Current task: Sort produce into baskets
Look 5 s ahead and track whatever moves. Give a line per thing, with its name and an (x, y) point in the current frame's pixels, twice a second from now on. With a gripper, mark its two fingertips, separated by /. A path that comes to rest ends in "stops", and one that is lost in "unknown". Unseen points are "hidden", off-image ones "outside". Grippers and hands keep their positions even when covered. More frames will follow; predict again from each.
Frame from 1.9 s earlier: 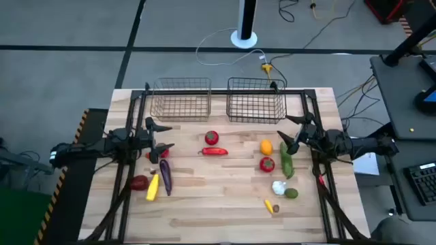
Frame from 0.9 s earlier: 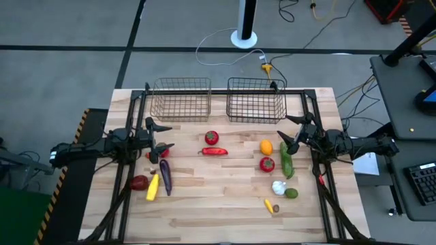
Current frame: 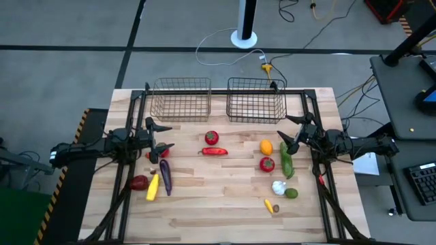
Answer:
robot's left gripper: (172, 130)/(174, 144) (172, 130)/(174, 144) (172, 130)/(174, 144) (172, 129)/(173, 142) (166, 122)/(163, 131) (167, 124)/(163, 133) (168, 126)/(162, 139) (185, 127)/(185, 141) (191, 130)/(191, 142) (194, 129)/(195, 141) (195, 130)/(196, 142)
robot's right gripper: (275, 133)/(282, 118) (275, 133)/(282, 118) (275, 133)/(282, 118) (275, 136)/(279, 123) (272, 146)/(273, 132) (269, 147)/(271, 131) (265, 150)/(271, 137) (266, 166)/(270, 150) (270, 171)/(274, 154) (270, 172)/(274, 157) (266, 174)/(270, 159)

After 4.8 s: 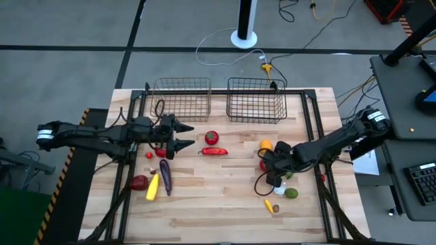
red tomato: (267, 164) (267, 164) (266, 164) (254, 162) (253, 145) (254, 124) (256, 104) (257, 100) (256, 101) (255, 100) (252, 100)
robot's right gripper: (266, 173)/(271, 158) (263, 173)/(268, 159) (264, 172)/(268, 160) (255, 171)/(259, 160) (238, 120)/(244, 110) (250, 94)/(260, 89) (251, 103)/(259, 96) (251, 103)/(260, 96) (250, 103)/(259, 98) (248, 103)/(257, 98) (246, 101)/(255, 97)

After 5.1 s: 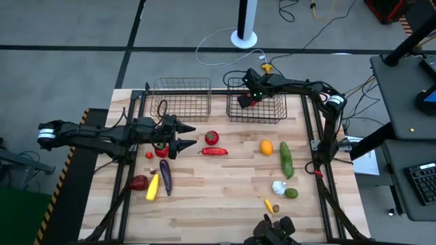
red tomato: (252, 99) (254, 102) (258, 103) (260, 104) (258, 104) stops
robot's left gripper: (196, 130)/(197, 141) (196, 130)/(197, 141) (196, 130)/(197, 141) (196, 130)/(197, 141) (196, 130)/(197, 141) (196, 130)/(197, 141) (196, 130)/(197, 141) (196, 130)/(197, 141) (197, 132)/(198, 143) (198, 152)/(202, 162) (175, 168)/(185, 176)
robot's right gripper: (246, 101)/(255, 97) (249, 104)/(257, 98) (254, 106)/(262, 100) (257, 108)/(263, 100) (255, 110)/(260, 101) (252, 111)/(257, 101) (252, 111)/(257, 100) (250, 103)/(256, 92) (240, 105)/(247, 92) (240, 125)/(246, 110) (239, 130)/(245, 115)

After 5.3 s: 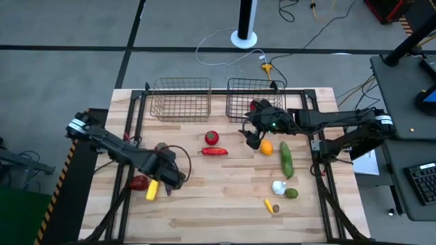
purple eggplant: (166, 176) (166, 176) (166, 176) (166, 176) (170, 177) (175, 156) (179, 121) (182, 97) stops
robot's left gripper: (160, 171)/(173, 178) (159, 169)/(172, 176) (161, 170)/(173, 176) (163, 172)/(173, 177) (167, 176)/(172, 179) (176, 167)/(180, 172) (174, 115)/(178, 122) (180, 92)/(180, 99) (182, 96)/(180, 102) (183, 97)/(182, 103) (184, 100)/(183, 105)

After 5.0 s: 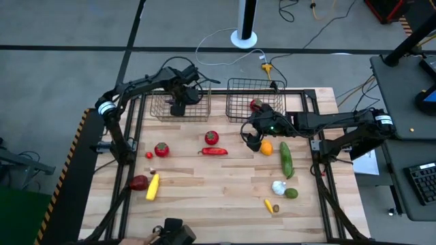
robot's left gripper: (184, 100)/(183, 105) (184, 101)/(183, 107) (185, 100)/(184, 106) (184, 95)/(184, 103) (184, 93)/(184, 102) (193, 97)/(195, 105) (208, 125)/(210, 135) (225, 145)/(224, 155) (229, 153)/(228, 163) (231, 164)/(229, 174) (223, 164)/(221, 174)
robot's right gripper: (241, 133)/(247, 119) (241, 133)/(247, 119) (241, 133)/(247, 119) (240, 133)/(246, 119) (240, 133)/(246, 119) (240, 133)/(246, 119) (239, 136)/(245, 122) (238, 135)/(245, 121) (239, 139)/(246, 126) (245, 147)/(253, 137) (251, 160)/(260, 152)

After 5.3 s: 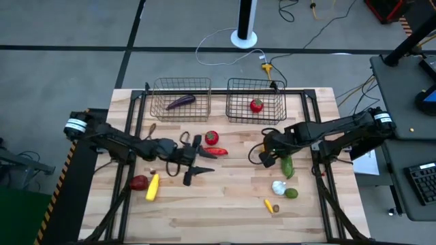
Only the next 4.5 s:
green cucumber: (286, 159) (286, 159) (286, 159) (286, 159) (286, 159) (286, 158) (277, 137) (252, 132) (236, 139) (230, 142)
robot's left gripper: (217, 159)/(214, 170) (198, 140)/(197, 151) (193, 137)/(193, 147) (193, 137)/(193, 148) (194, 138)/(194, 148) (194, 138)/(194, 149) (196, 139)/(195, 149) (206, 144)/(206, 152) (212, 145)/(211, 153) (211, 138)/(211, 147)
robot's right gripper: (266, 162)/(279, 156) (281, 160)/(295, 153) (284, 160)/(298, 154) (281, 162)/(294, 156) (281, 161)/(292, 156) (283, 159)/(290, 156) (276, 141)/(283, 136) (247, 134)/(252, 127) (234, 144)/(237, 136) (228, 148)/(231, 139)

